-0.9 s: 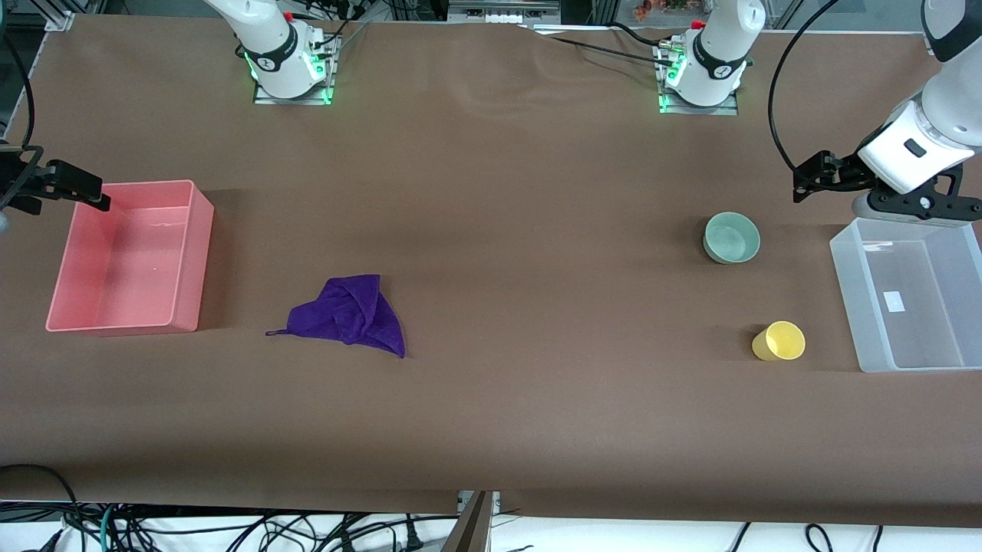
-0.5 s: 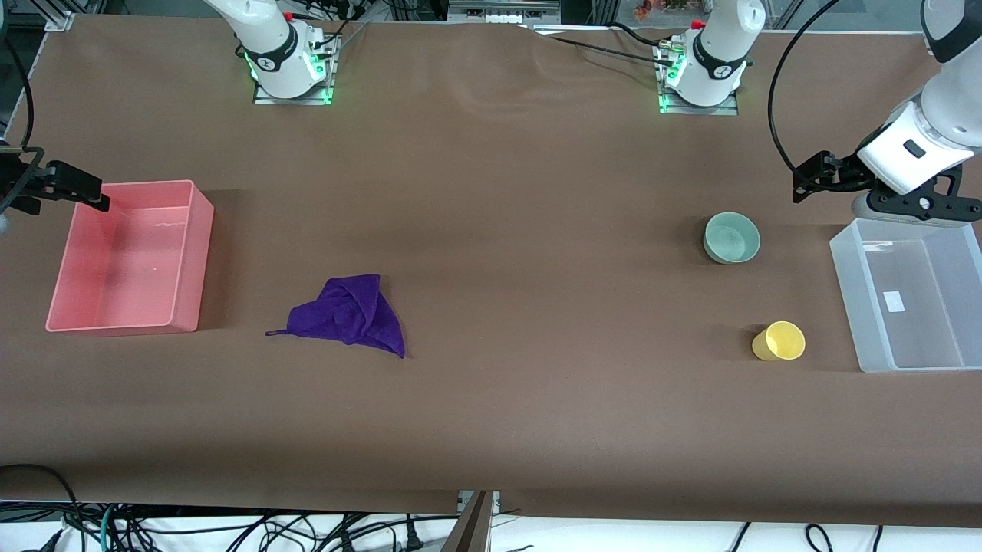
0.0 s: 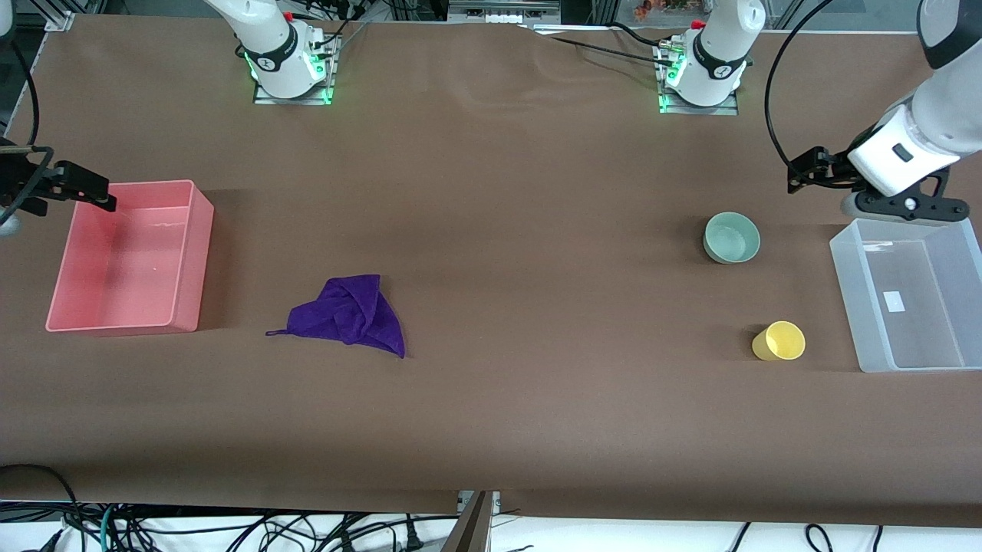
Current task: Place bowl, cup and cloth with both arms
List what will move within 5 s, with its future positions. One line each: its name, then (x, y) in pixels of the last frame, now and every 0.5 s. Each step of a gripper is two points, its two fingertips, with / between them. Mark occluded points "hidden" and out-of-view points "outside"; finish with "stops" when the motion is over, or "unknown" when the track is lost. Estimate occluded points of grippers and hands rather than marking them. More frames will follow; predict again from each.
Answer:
purple cloth: (350, 314) (350, 314) (350, 314) (350, 314) (350, 314) (354, 316) (300, 311) (157, 266) (110, 229) (111, 209) (133, 211)
green bowl: (732, 238) (732, 238) (732, 238) (732, 238) (740, 240) (771, 237) (901, 243) (917, 273) (904, 281) (899, 283) hidden
robot's left gripper: (793, 190)/(850, 196) (788, 205)/(840, 211) (756, 236)/(799, 246) (746, 245)/(778, 261) (752, 256)/(758, 259) (789, 253)/(791, 254) (928, 265)/(930, 266) (935, 288)/(937, 289) (919, 294)/(931, 300) (914, 298)/(960, 324) (815, 328)/(859, 344)
robot's right gripper: (47, 210)/(110, 206) (119, 237)/(176, 229) (223, 283)/(272, 270) (330, 306)/(372, 290) (340, 313)/(379, 299) (352, 308)/(366, 303) (294, 304)/(299, 303) (145, 255)/(151, 253) (69, 216)/(74, 215) (103, 198)/(107, 197) (110, 197)/(123, 195)

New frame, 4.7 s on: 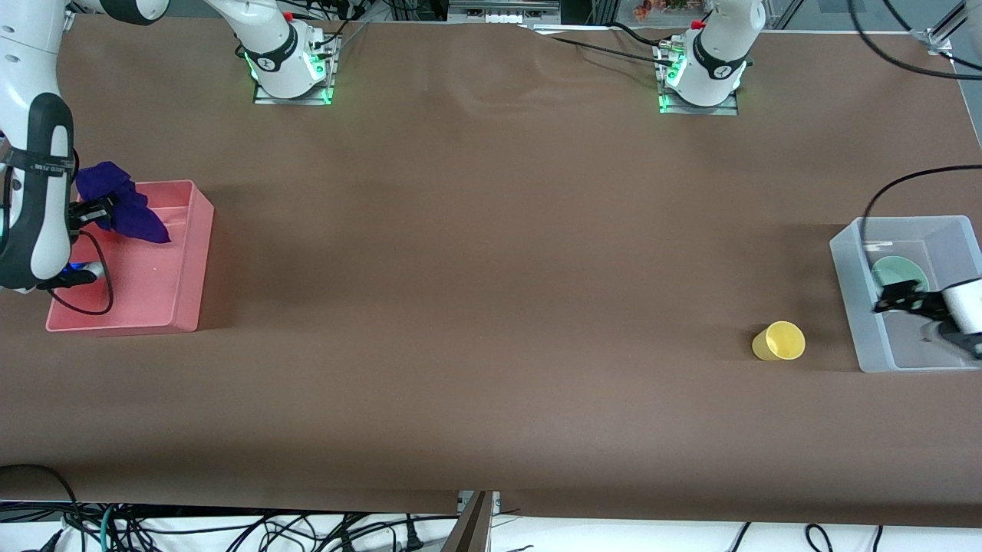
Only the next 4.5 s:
purple cloth: (121, 204) (141, 217) (160, 228) stops
yellow cup: (779, 340) (779, 340) (780, 340) (832, 315) (885, 282) (914, 258) (900, 259) (900, 266) stops
robot's left gripper: (873, 310)/(920, 335) (800, 336)/(835, 348) (783, 341)/(794, 343) (831, 326)/(833, 326) (951, 271)/(953, 272) (925, 263)/(927, 263) (914, 268)/(917, 269) (919, 271)/(922, 272) (924, 260)/(952, 272) (893, 244)/(948, 262)
robot's right gripper: (110, 196)/(114, 196) (96, 203)/(122, 199) (55, 245)/(101, 232) (66, 256)/(119, 230) (14, 276)/(80, 250) (59, 228)/(125, 220) (84, 184)/(146, 180) (72, 160)/(132, 159) (72, 166)/(133, 165) (66, 182)/(129, 181)

